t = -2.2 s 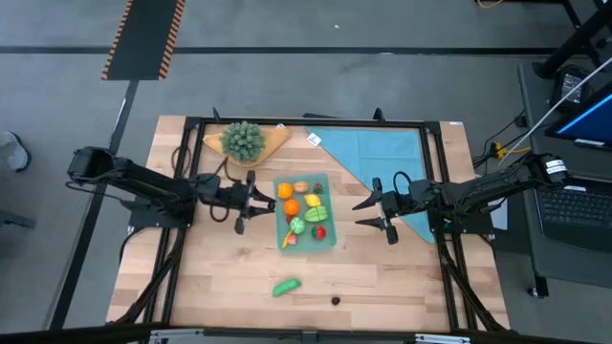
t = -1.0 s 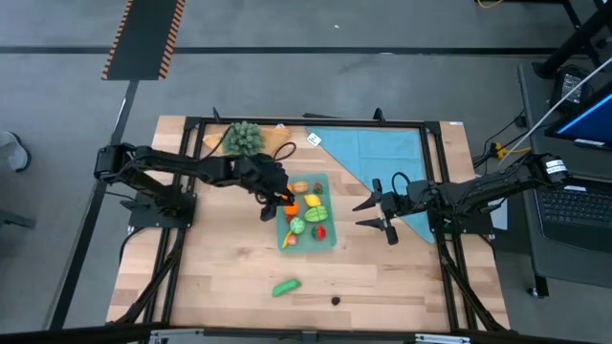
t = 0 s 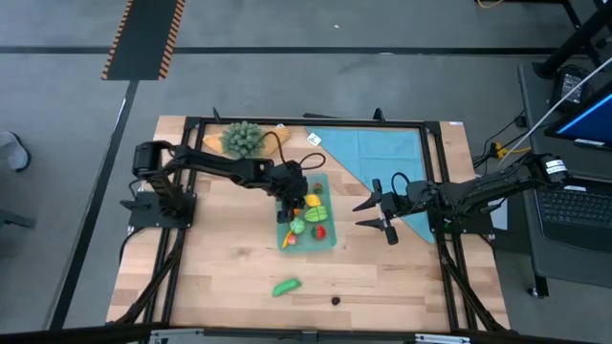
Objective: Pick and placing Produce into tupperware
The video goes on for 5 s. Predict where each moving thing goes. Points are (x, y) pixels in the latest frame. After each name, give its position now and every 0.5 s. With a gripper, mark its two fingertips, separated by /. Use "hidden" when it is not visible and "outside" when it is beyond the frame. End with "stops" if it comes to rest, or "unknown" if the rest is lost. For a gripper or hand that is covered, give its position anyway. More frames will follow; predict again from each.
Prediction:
robot's left gripper: (304, 201)/(303, 207) (304, 198)/(304, 206) (306, 194)/(305, 205) (294, 200)/(293, 212) (274, 217)/(272, 229) (272, 222)/(269, 234) (269, 231)/(265, 243) (266, 236)/(262, 248) stops
robot's right gripper: (356, 223)/(353, 212) (356, 223)/(353, 212) (355, 223)/(353, 211) (357, 226)/(354, 214) (358, 234)/(355, 222) (352, 258)/(350, 245) (344, 279)/(343, 266) (339, 300)/(338, 287) (335, 310)/(335, 297) stops

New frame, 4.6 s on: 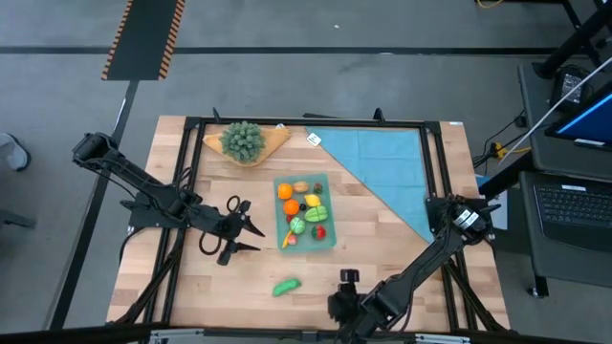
robot's right gripper: (334, 311)/(334, 297) (335, 308)/(336, 295) (336, 308)/(337, 296) (334, 307)/(335, 294) (331, 307)/(331, 295) (332, 306)/(333, 293) (334, 303)/(335, 292) (335, 301)/(335, 294) (332, 288)/(332, 281) (344, 249)/(346, 243) (344, 239)/(346, 233)

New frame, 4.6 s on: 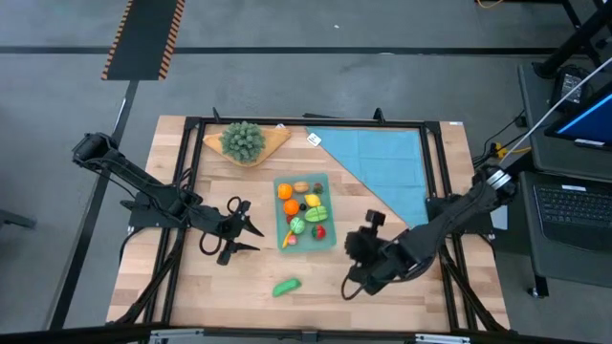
small blackberry: hidden hidden hidden (333, 229) (320, 217) (312, 216) (307, 217) hidden hidden hidden (304, 246)
robot's right gripper: (347, 242)/(349, 236) (341, 238)/(343, 232) (336, 237)/(336, 231) (335, 237)/(334, 230) (320, 220)/(321, 214) (303, 223)/(304, 218) (309, 223)/(310, 217) (306, 237)/(306, 232) (304, 243)/(304, 237) (303, 246)/(303, 236) (302, 248)/(302, 234)

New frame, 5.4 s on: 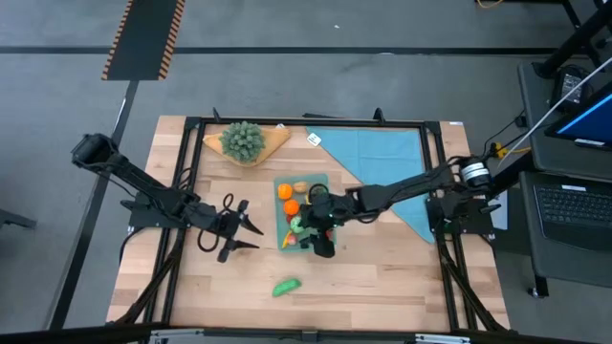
robot's left gripper: (264, 235)/(260, 247) (262, 240)/(257, 252) (265, 237)/(260, 249) (265, 238)/(261, 250) (269, 258)/(268, 271) (275, 278)/(276, 292) (276, 276)/(276, 289) (277, 274)/(277, 287) (283, 278)/(284, 290) (285, 282)/(286, 294) (287, 283)/(287, 295)
robot's right gripper: (301, 243)/(299, 228) (316, 249)/(313, 233) (336, 248)/(331, 232) stops

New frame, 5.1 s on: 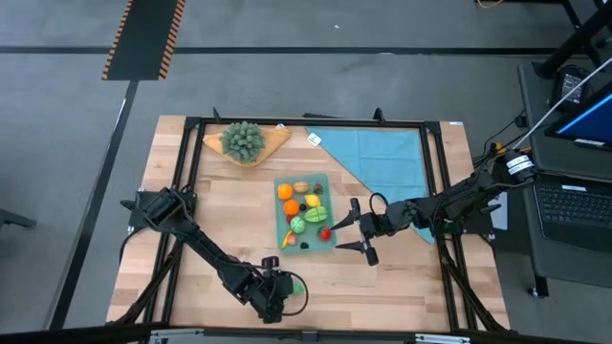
green toy cucumber: (290, 289) (290, 289) (282, 280) (274, 253) (272, 235) (274, 226) (278, 219) (287, 216) (300, 217) (302, 216) (305, 219)
robot's left gripper: (286, 284)/(287, 295) (287, 285)/(287, 294) (279, 275)/(279, 282) (274, 248)/(274, 256) (274, 229)/(274, 237) (278, 225)/(276, 232) (281, 219)/(279, 227) (287, 214)/(286, 222) (308, 217)/(305, 224) (306, 215)/(305, 222) (299, 215)/(299, 222)
robot's right gripper: (335, 247)/(331, 231) (335, 247)/(331, 231) (335, 247)/(331, 231) (337, 246)/(333, 230) (349, 258)/(343, 242) (356, 252)/(350, 236) stops

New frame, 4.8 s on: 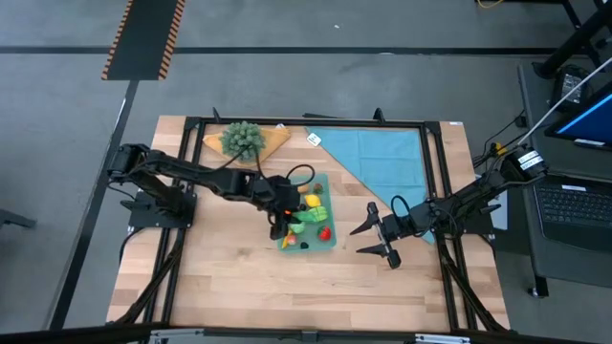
green toy cucumber: (304, 216) (306, 222) (308, 229) (309, 235) stops
robot's left gripper: (301, 215)/(300, 222) (299, 217)/(299, 224) (305, 230)/(304, 236) (309, 233)/(309, 239) (309, 231)/(309, 240) (309, 225)/(307, 234) (285, 205)/(282, 215) (256, 180)/(255, 189) (249, 184)/(249, 192) (249, 182)/(249, 191) (247, 178)/(247, 187)

